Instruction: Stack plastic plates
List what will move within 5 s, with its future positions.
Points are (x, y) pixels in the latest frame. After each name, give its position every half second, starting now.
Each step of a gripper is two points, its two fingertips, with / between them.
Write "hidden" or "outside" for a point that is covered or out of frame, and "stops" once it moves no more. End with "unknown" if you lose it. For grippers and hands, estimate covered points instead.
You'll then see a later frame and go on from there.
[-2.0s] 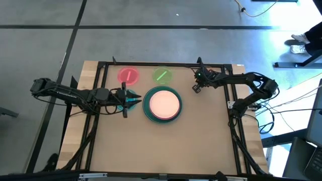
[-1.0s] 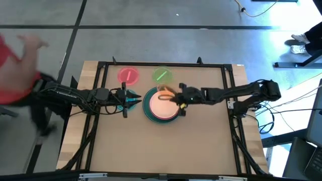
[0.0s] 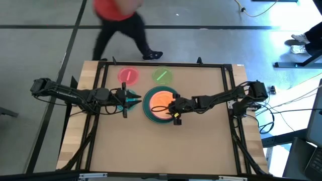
translucent blue plate: (127, 100) (127, 100) (127, 100) (127, 99) (127, 98) (129, 96) (130, 96) (139, 93) (148, 96) (158, 100) (164, 103)
robot's left gripper: (141, 97)/(141, 101) (139, 100)/(140, 103) (139, 102)/(139, 105) (133, 106)/(134, 109) (131, 106)/(132, 109) (132, 108)/(132, 108) (132, 105)/(132, 105) (141, 103)/(141, 103) (155, 111)/(155, 111) (162, 112)/(162, 112) (160, 113)/(160, 114)
robot's right gripper: (166, 113)/(166, 109) (162, 124)/(161, 117) (159, 130)/(158, 124) (159, 130)/(158, 123) (159, 130)/(158, 124) (159, 130)/(158, 123) (160, 128)/(159, 122) (168, 118)/(168, 112) (172, 113)/(174, 107) stops

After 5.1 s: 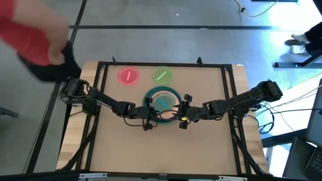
translucent pink plate: (128, 75) (128, 75) (128, 75) (128, 75) (128, 75) (128, 76) (128, 76) (141, 80) (155, 93) (160, 99) (163, 103)
robot's left gripper: (160, 113)/(160, 114) (155, 109)/(155, 113) (137, 92)/(138, 95) (130, 85)/(131, 88) (130, 85)/(131, 88) (128, 84)/(129, 86) (130, 86)/(130, 86) (141, 87)/(141, 87) (152, 103)/(152, 103) (160, 112)/(160, 112) (160, 111)/(160, 113)
robot's right gripper: (172, 113)/(174, 107) (172, 113)/(174, 107) (172, 113)/(174, 107) (172, 113)/(174, 107) (171, 114)/(173, 108) (171, 114)/(172, 108) (171, 113)/(172, 107) (173, 111)/(174, 105) (186, 104)/(187, 98) (189, 101)/(191, 96) (189, 102)/(191, 96)

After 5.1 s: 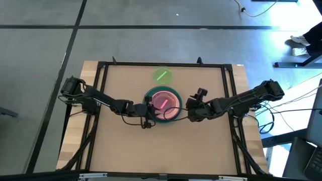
translucent green plate: (162, 75) (162, 75) (162, 75) (162, 76) (161, 76) (161, 76) (160, 77) (159, 77) (157, 76) (160, 86) (163, 96)
robot's left gripper: (160, 111)/(160, 114) (157, 101)/(158, 105) (152, 78)/(155, 83) (148, 70)/(152, 73) (150, 75)/(154, 77) (150, 75)/(152, 76) (152, 75)/(152, 75) (150, 70)/(150, 70) (149, 64)/(149, 64) (155, 72)/(156, 72) (161, 88)/(161, 88)
robot's right gripper: (188, 102)/(191, 96) (185, 103)/(187, 97) (183, 98)/(185, 93) stops

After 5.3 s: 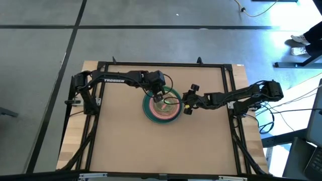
robot's left gripper: (160, 91)/(160, 91) (160, 89)/(161, 91) (161, 93)/(162, 96) (153, 98)/(153, 101) (142, 103)/(142, 106) (135, 102)/(135, 103) (128, 101)/(128, 101) stops
robot's right gripper: (181, 99)/(183, 94) (181, 99)/(183, 94) (181, 101)/(183, 96) (184, 101)/(185, 95) (190, 99)/(190, 99) (203, 100)/(203, 100) (205, 102)/(205, 102) (203, 104)/(203, 104) stops

